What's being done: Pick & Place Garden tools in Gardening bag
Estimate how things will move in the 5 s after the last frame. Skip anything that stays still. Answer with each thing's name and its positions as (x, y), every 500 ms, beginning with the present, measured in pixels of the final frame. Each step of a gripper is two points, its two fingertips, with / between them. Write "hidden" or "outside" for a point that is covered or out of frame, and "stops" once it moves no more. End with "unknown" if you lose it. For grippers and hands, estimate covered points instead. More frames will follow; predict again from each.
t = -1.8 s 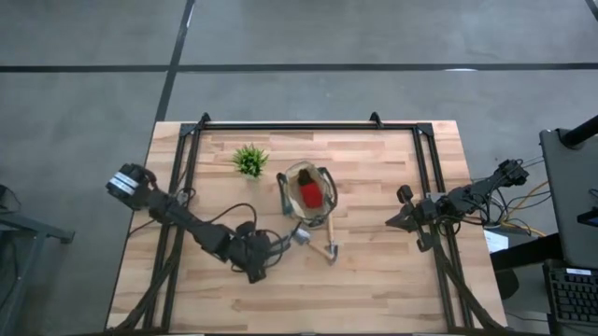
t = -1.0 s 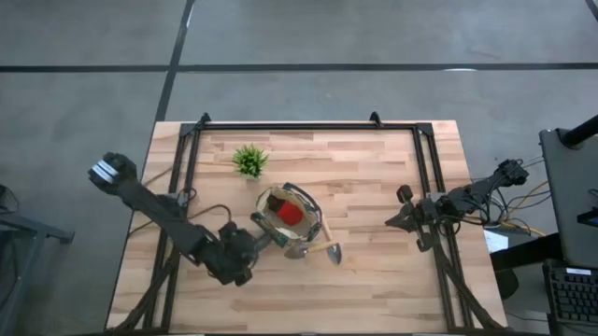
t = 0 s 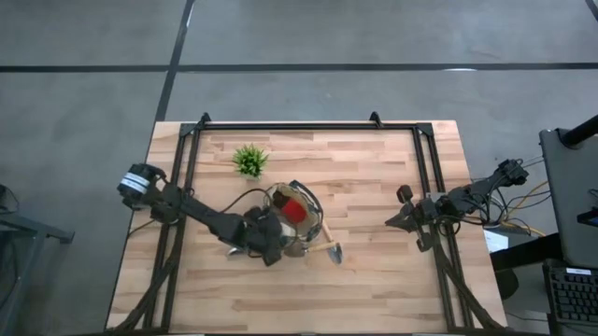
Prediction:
dark metal garden tool: (252, 241) (253, 242) (259, 236) (262, 229) (263, 224) (263, 218) (258, 196) (257, 177) (260, 167) (266, 174) (275, 192)
robot's left gripper: (274, 229)/(279, 240) (268, 225)/(273, 237) (271, 232)/(272, 235) (270, 236)/(270, 236) (270, 235)/(270, 235) (271, 235)/(271, 235) (260, 201)/(260, 202) (255, 178)/(255, 178) (254, 166)/(254, 166) (265, 175)/(266, 175) (271, 195)/(272, 196)

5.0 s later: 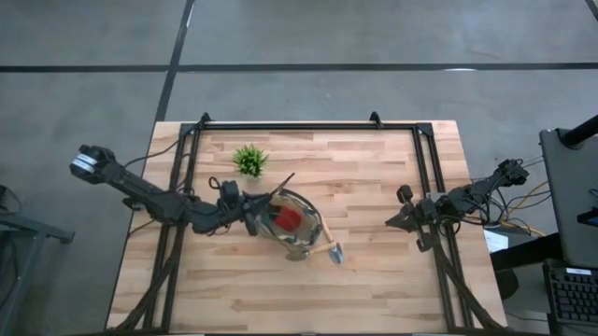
dark metal garden tool: (275, 192) (275, 209) (273, 212) (271, 213) (267, 218) (261, 224) (256, 229) (250, 230) (244, 232) (251, 228) (252, 229)
robot's left gripper: (271, 195)/(272, 196) (270, 214)/(270, 215) (268, 212)/(268, 212) (267, 214)/(268, 215) (264, 216)/(264, 217) (262, 222)/(263, 222) (256, 234)/(256, 235) (243, 230)/(244, 231) (240, 231)/(241, 232) (249, 218)/(250, 219) (253, 219)/(254, 225)

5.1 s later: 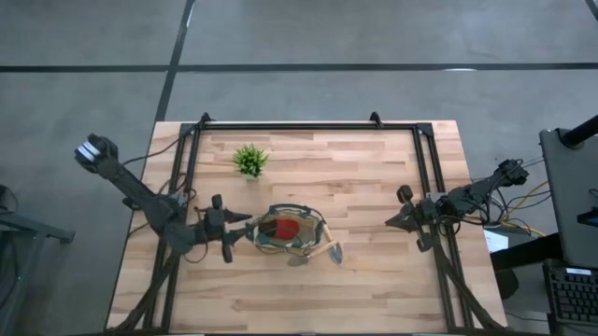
robot's left gripper: (252, 216)/(254, 226) (253, 225)/(254, 239) (256, 236)/(256, 250) (239, 233)/(236, 243) (224, 230)/(220, 239) stops
robot's right gripper: (385, 224)/(385, 224) (385, 224)/(385, 224) (385, 224)/(385, 224) (387, 222)/(387, 222) (388, 221)/(388, 221) (380, 225)/(380, 225) (371, 229)/(370, 227) (355, 242)/(353, 232) (334, 255)/(333, 247) (326, 254)/(325, 243) (326, 251)/(324, 243)

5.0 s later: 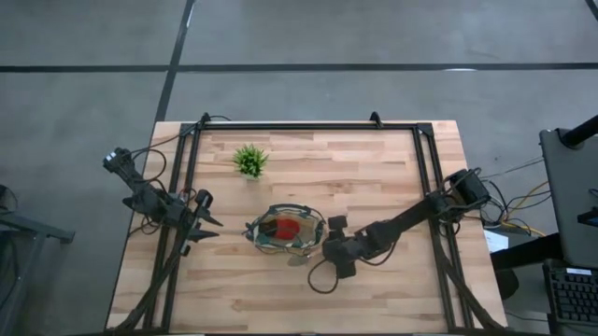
narrow wooden-handled trowel: (312, 254) (310, 260) (310, 264) (314, 256) (311, 244) (307, 239) (302, 243) (295, 245) (280, 271) (271, 305) (277, 302)
robot's right gripper: (326, 251)/(324, 243) (325, 256)/(324, 253) (325, 263)/(324, 259) (335, 267)/(334, 263) (338, 251)/(339, 248) (335, 252)/(337, 249) (324, 258)/(325, 255) (318, 256)/(319, 254) (305, 270)/(304, 266) (290, 305)/(288, 301) (292, 307)/(290, 303)

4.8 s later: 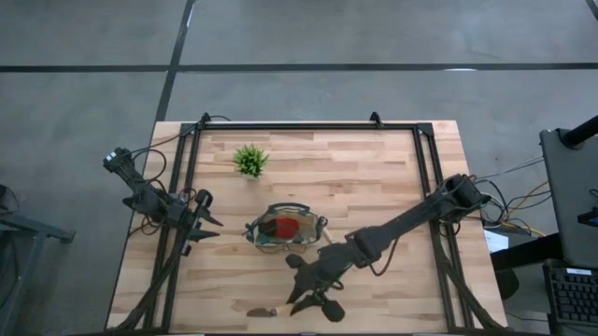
narrow wooden-handled trowel: (277, 310) (279, 291) (279, 284) (280, 285) (283, 289) (284, 287) (283, 284) (282, 280) (280, 275) (279, 263) (278, 251)
robot's left gripper: (224, 227)/(221, 236) (202, 239)/(197, 248) (226, 227)/(223, 236) (249, 248)/(247, 258) (266, 264)/(264, 275) (268, 273)/(264, 285) (274, 272)/(268, 291) (272, 281)/(271, 282) (274, 274)/(274, 275) (273, 261)/(273, 261) (272, 248)/(272, 248)
robot's right gripper: (290, 313)/(287, 309) (290, 295)/(289, 291) (288, 289)/(286, 285) (288, 289)/(286, 285) (295, 296)/(292, 293) (292, 291)/(289, 287) (292, 290)/(289, 287) (291, 288)/(289, 284) (297, 288)/(293, 280) (307, 286)/(304, 277) (315, 289)/(312, 280)

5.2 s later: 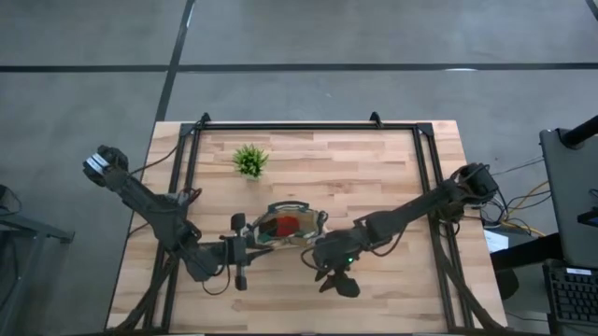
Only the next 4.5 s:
wide wooden-handled trowel: (331, 241) (331, 241) (331, 241) (331, 240) (330, 238) (330, 236) (333, 234) (340, 230) (347, 252) (333, 264)
robot's left gripper: (273, 249)/(273, 249) (269, 246)/(269, 246) (271, 243)/(271, 243) (272, 238)/(274, 248) (274, 234)/(276, 251) (274, 233)/(276, 251) (275, 234)/(277, 251) (276, 234)/(279, 252) (292, 245)/(293, 263) (308, 263)/(308, 281)
robot's right gripper: (320, 291)/(316, 282) (331, 272)/(331, 263) (328, 248)/(329, 240) (325, 239)/(328, 230) (325, 235)/(328, 227) (321, 236)/(324, 230) (328, 234)/(329, 232) (345, 233)/(345, 230) (335, 257)/(335, 254) (325, 269)/(324, 266)

